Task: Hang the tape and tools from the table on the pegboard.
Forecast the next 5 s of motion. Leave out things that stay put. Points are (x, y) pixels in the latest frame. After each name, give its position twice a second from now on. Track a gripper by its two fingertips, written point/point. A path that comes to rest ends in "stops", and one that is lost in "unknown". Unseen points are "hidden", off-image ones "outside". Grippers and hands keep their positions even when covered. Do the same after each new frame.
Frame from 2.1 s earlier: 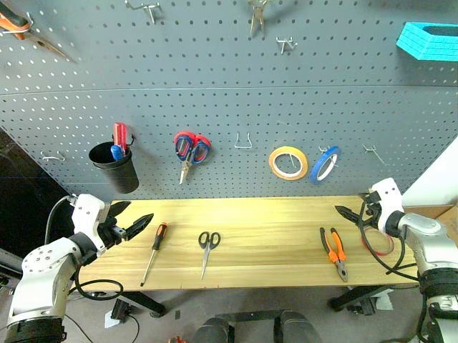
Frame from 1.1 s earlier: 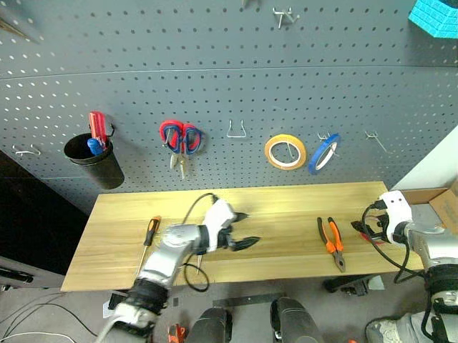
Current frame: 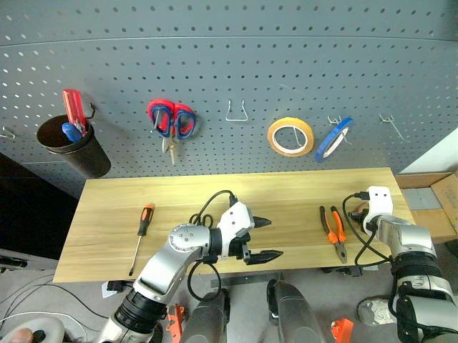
red tape roll: (369, 216) (395, 199) (387, 168) (379, 134) (360, 123) (366, 129) (365, 127) (369, 127) (370, 127) (377, 129) (383, 134)
orange and black pliers: (334, 233) (335, 231) (330, 227) (324, 224) (326, 225) (328, 227) (328, 226) (328, 227) (325, 226) (291, 193) (240, 84)
orange and black screwdriver: (142, 234) (141, 235) (137, 239) (133, 244) (135, 242) (139, 241) (141, 239) (142, 237) (142, 236) (145, 235) (148, 233)
left gripper: (272, 222)/(283, 252) (279, 193)/(293, 222) (265, 171)/(283, 195) (254, 156)/(276, 179) (250, 154)/(272, 175) (242, 180)/(259, 204) (240, 223)/(252, 252) (240, 225)/(252, 254) (238, 220)/(251, 249) (224, 188)/(243, 211) (181, 152)/(213, 165)
right gripper: (350, 215)/(367, 212) (381, 204)/(387, 202) (369, 173)/(376, 171) (359, 139)/(366, 138) (339, 134)/(348, 132) (327, 199)/(353, 191) (318, 224)/(343, 219) (321, 228)/(340, 224) (321, 230)/(334, 227) (287, 208)/(302, 199) (234, 112)/(256, 96)

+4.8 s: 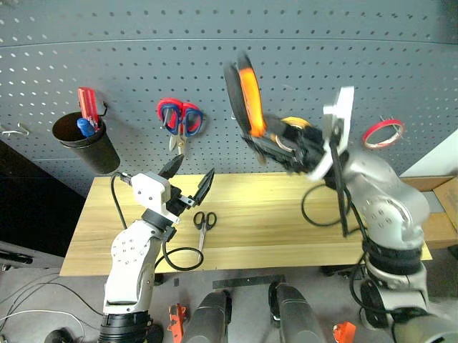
orange and black pliers: (248, 104) (230, 54) (226, 66) (227, 76) (233, 97) (250, 103) (252, 103) (251, 103) (251, 103) (253, 103) (260, 104)
small black-handled scissors: (204, 230) (205, 229) (202, 230) (202, 230) (205, 229) (201, 231) (203, 231) (200, 230) (195, 229) (191, 194) (183, 154)
left gripper: (183, 154)/(214, 168) (177, 148)/(211, 160) (182, 153)/(216, 164) (180, 154)/(215, 166) (178, 161)/(210, 172) (194, 199)/(218, 208) (190, 228)/(215, 239) (191, 234)/(210, 240) (189, 233)/(199, 237) (187, 199)/(192, 201) (178, 161)/(185, 162)
right gripper: (243, 136)/(263, 118) (221, 76)/(247, 64) (218, 86)/(241, 76) (218, 95)/(242, 86) (217, 99)/(252, 81) (244, 171)/(276, 151) (235, 232)/(253, 204) (234, 239)/(249, 210) (237, 231)/(252, 203) (231, 213)/(244, 182) (220, 203)/(233, 166)

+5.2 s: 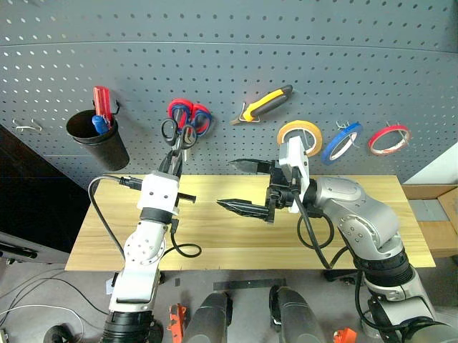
red tape roll: (389, 140) (387, 140) (384, 140) (378, 139) (378, 139) (377, 138) (376, 138) (380, 141) (380, 143) stops
orange and black pliers: (263, 105) (262, 105) (260, 106) (255, 107) (255, 108) (254, 108) (253, 108) (258, 107) (260, 109) stops
small black-handled scissors: (179, 142) (181, 136) (185, 131) (181, 133) (181, 133) (178, 133) (177, 133) (183, 134) stops
orange and black screwdriver: (153, 230) (153, 230) (152, 232) (151, 235) (151, 235) (150, 235) (147, 235) (141, 203) (113, 155) (84, 107) (83, 102)
left gripper: (174, 150)/(181, 152) (177, 144)/(183, 145) (183, 133)/(189, 134) (157, 178)/(180, 179) (141, 214)/(165, 216) (142, 221)/(161, 223) (142, 224)/(153, 226) (138, 195)/(146, 196) (108, 148)/(117, 149) (78, 102)/(88, 102) (76, 99)/(93, 99)
right gripper: (217, 202)/(229, 163) (216, 199)/(230, 160) (217, 171)/(239, 139) (218, 194)/(237, 163) (221, 230)/(237, 204) (219, 235)/(235, 209) (217, 231)/(233, 204) (210, 222)/(226, 193) (195, 197)/(213, 165) (181, 172)/(200, 138) (188, 171)/(206, 133)

